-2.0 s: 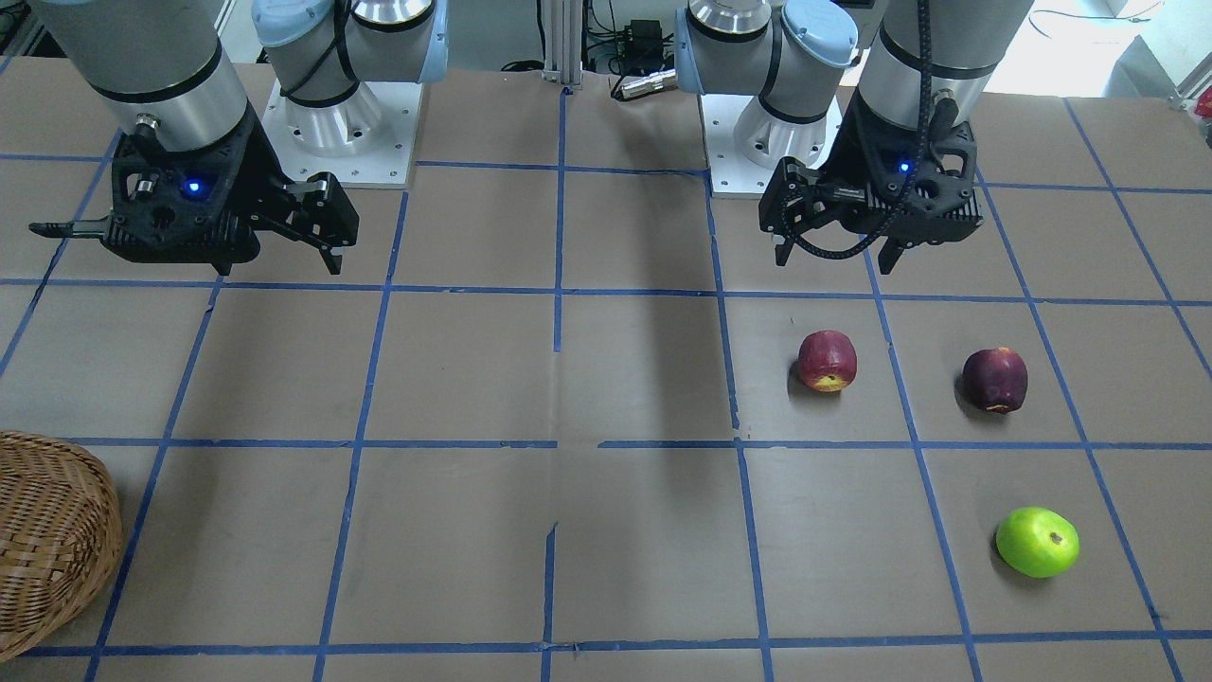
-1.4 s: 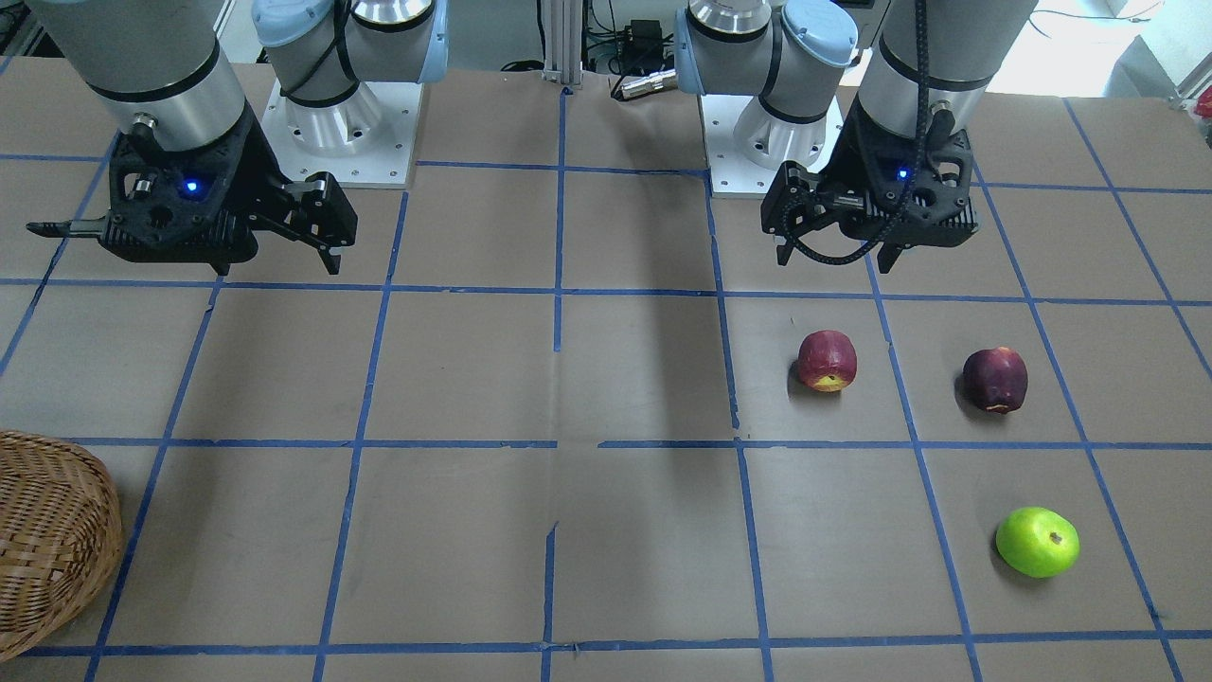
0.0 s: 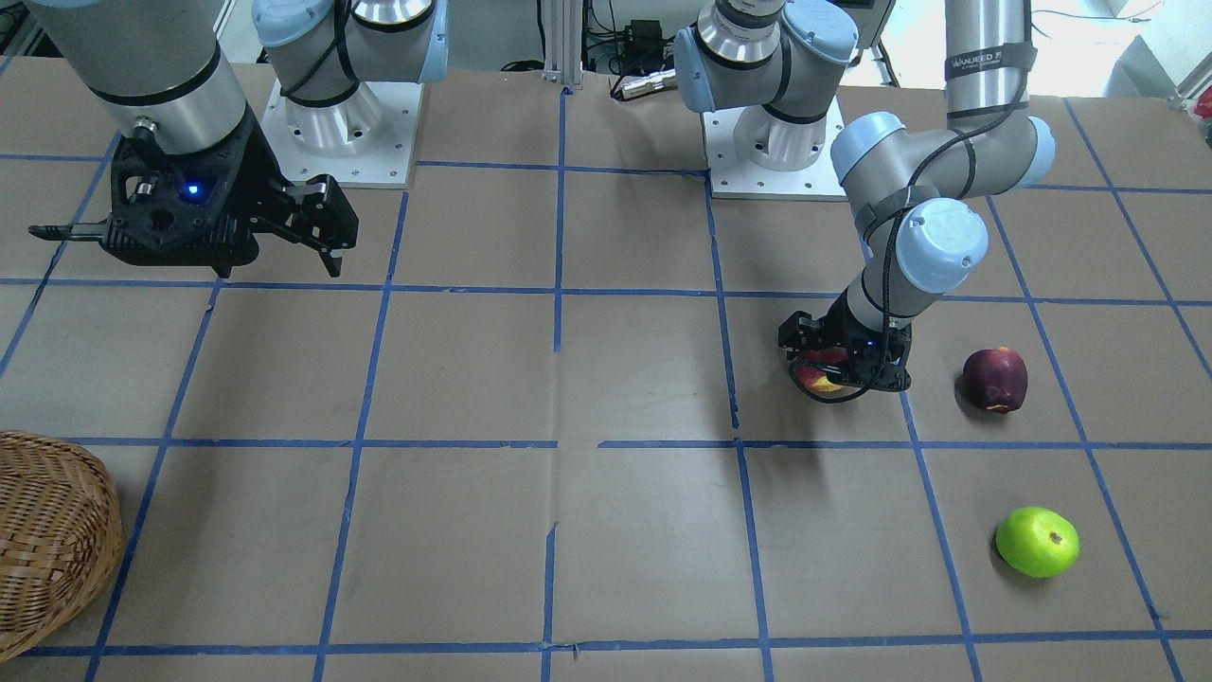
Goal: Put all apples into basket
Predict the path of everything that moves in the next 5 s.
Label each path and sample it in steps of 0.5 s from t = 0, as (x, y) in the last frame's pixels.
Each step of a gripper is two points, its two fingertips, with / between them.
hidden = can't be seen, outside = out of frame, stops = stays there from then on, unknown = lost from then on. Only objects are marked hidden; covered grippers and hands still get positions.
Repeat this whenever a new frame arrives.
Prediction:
red-yellow apple: (822, 368) (774, 380) (726, 392) (677, 404) (576, 430) (567, 433) (563, 435) stops
robot's left gripper: (852, 362)/(791, 354) (850, 373)/(792, 365) (839, 385)/(788, 388) (699, 401)/(651, 417) (598, 422)/(554, 449) (590, 422)/(537, 455) (691, 416)/(628, 444) (924, 398)/(848, 401) (1051, 369)/(978, 358) (1039, 372)/(974, 359) (1022, 384)/(960, 368)
robot's right gripper: (334, 271)/(234, 271) (334, 271)/(234, 271) (334, 271)/(234, 271) (332, 271)/(232, 271) (331, 271)/(230, 271) (330, 271)/(230, 271) (335, 272)/(237, 273) (414, 289)/(324, 297) (505, 358)/(424, 368) (594, 395)/(526, 417) (606, 420)/(544, 447)

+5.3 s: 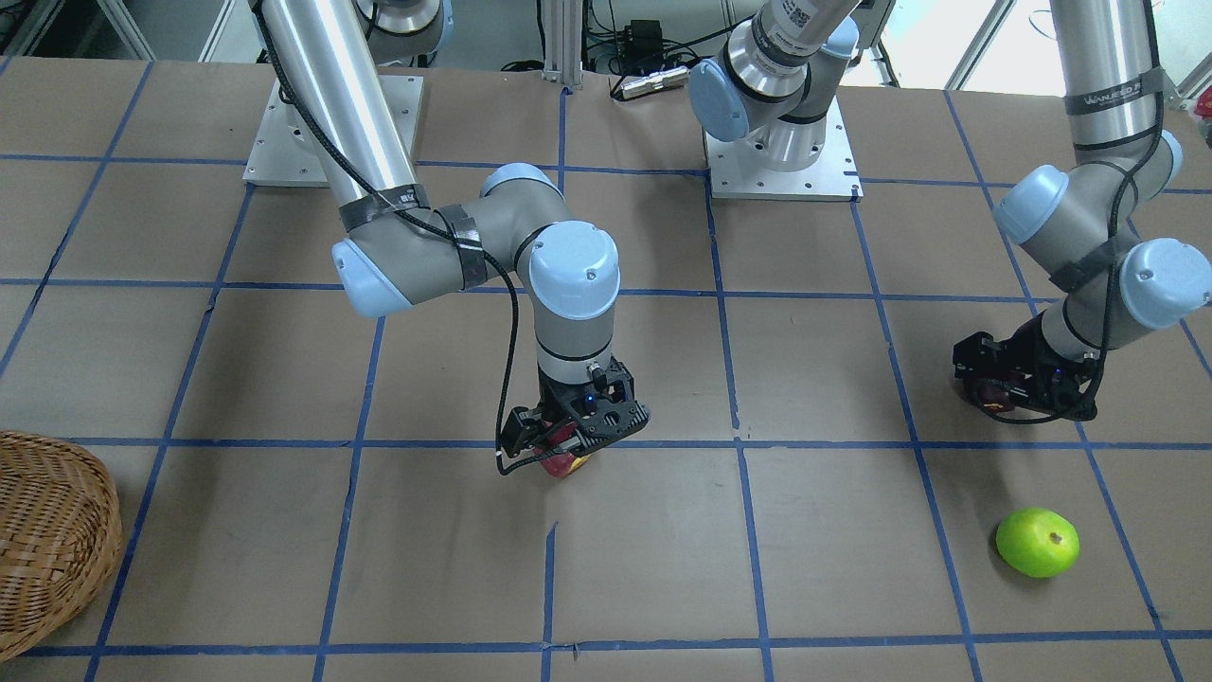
red-yellow apple: (561, 445) (555, 444) (551, 443) hidden hidden hidden (81, 472) hidden hidden hidden hidden
dark red apple: (994, 379) (998, 384) (947, 388) (807, 392) (707, 400) (649, 414) (591, 427) (560, 435) stops
robot's left gripper: (1017, 389)/(957, 375) (1016, 391)/(962, 379) (936, 396)/(879, 395) (794, 398)/(738, 409) (729, 388)/(673, 403) (688, 394)/(635, 414) (591, 419)/(543, 444) (592, 416)/(535, 446) (724, 419)/(658, 445) (971, 446)/(894, 450) (1089, 504)/(1009, 489)
robot's right gripper: (598, 430)/(537, 459) (577, 441)/(517, 470) (568, 440)/(508, 470) (553, 447)/(486, 464) (533, 413)/(484, 424) (468, 420)/(416, 429) (215, 454)/(148, 464) outside outside outside (192, 490)/(90, 507)

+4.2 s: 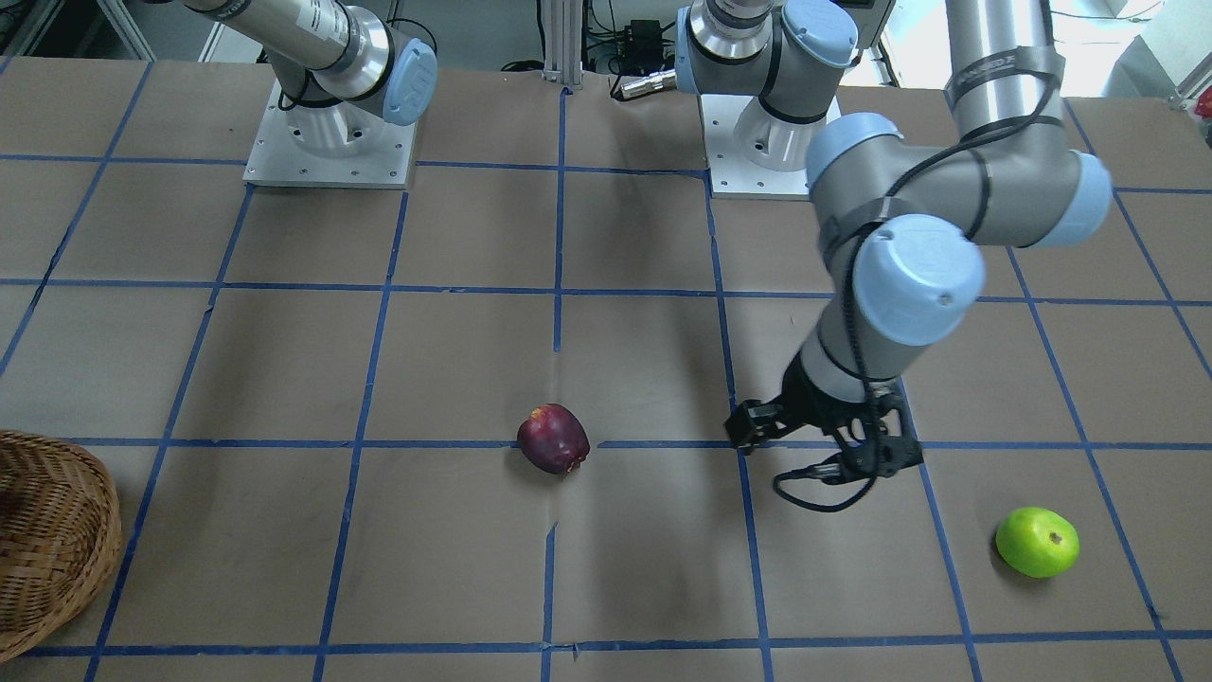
dark red apple: (553, 438) (553, 438) (553, 438) (553, 439) (555, 441) (556, 441) (558, 441) (364, 463) (146, 487) (98, 488) (51, 490)
green apple: (1036, 542) (1036, 542) (1036, 542) (1035, 542) (1033, 542) (1009, 512) (975, 467) (828, 420) (670, 384) (631, 401) (592, 419)
robot's left gripper: (822, 429)/(751, 446) (1036, 468)/(958, 461) (1088, 518)/(1011, 503) (1080, 540)/(1006, 524) (1061, 549)/(991, 533) (1055, 547)/(992, 534) (1010, 483)/(946, 478) (882, 394)/(822, 399) (680, 373)/(622, 390) (597, 404)/(542, 424) (585, 421)/(529, 444)
robot's right gripper: outside outside (337, 460)/(242, 486) (537, 410)/(469, 451) (564, 416)/(511, 461) (586, 406)/(538, 451) (581, 414)/(538, 454) (504, 435)/(450, 470) (157, 472)/(78, 497) (9, 480)/outside outside

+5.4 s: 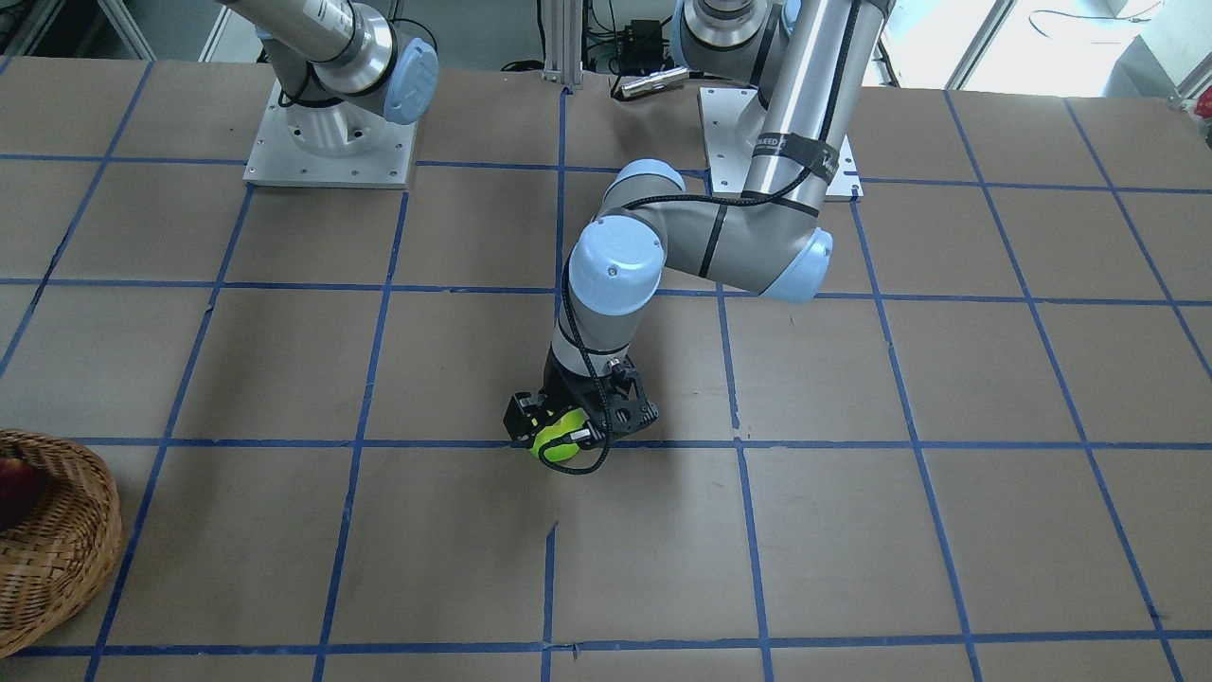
green apple: (561, 434) (557, 434) (554, 434) (551, 435) (553, 439) (554, 443) (553, 452) (520, 466) (290, 492) (53, 519) (12, 537)
robot's left gripper: (603, 408)/(540, 430) (680, 333)/(608, 348) (819, 251)/(734, 248) (857, 236)/(768, 229) stops
robot's right gripper: (15, 509)/outside (243, 467)/(150, 496) (507, 409)/(427, 430) (618, 410)/(549, 428) (598, 426)/(529, 441) (591, 426)/(522, 440) (590, 438)/(526, 452) (558, 454)/(496, 464) (285, 514)/(200, 533) (40, 511)/outside (18, 516)/outside

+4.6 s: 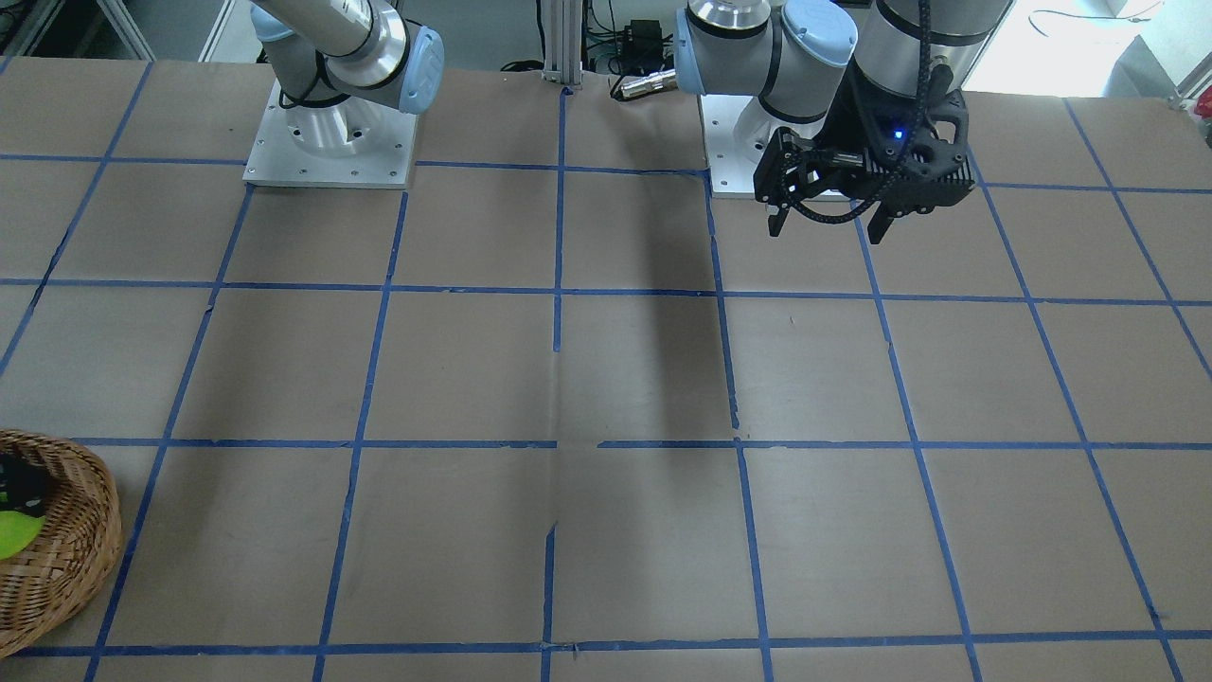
green apple: (6, 525) (13, 540) (21, 556) (27, 566) stops
robot's right gripper: (22, 509)/outside (18, 519)/outside (24, 524)/outside (248, 443)/(144, 475) (417, 337)/(325, 363) (386, 325)/(291, 346) (379, 314)/(282, 330) (373, 315)/(276, 328) (364, 318)/(266, 330) stops

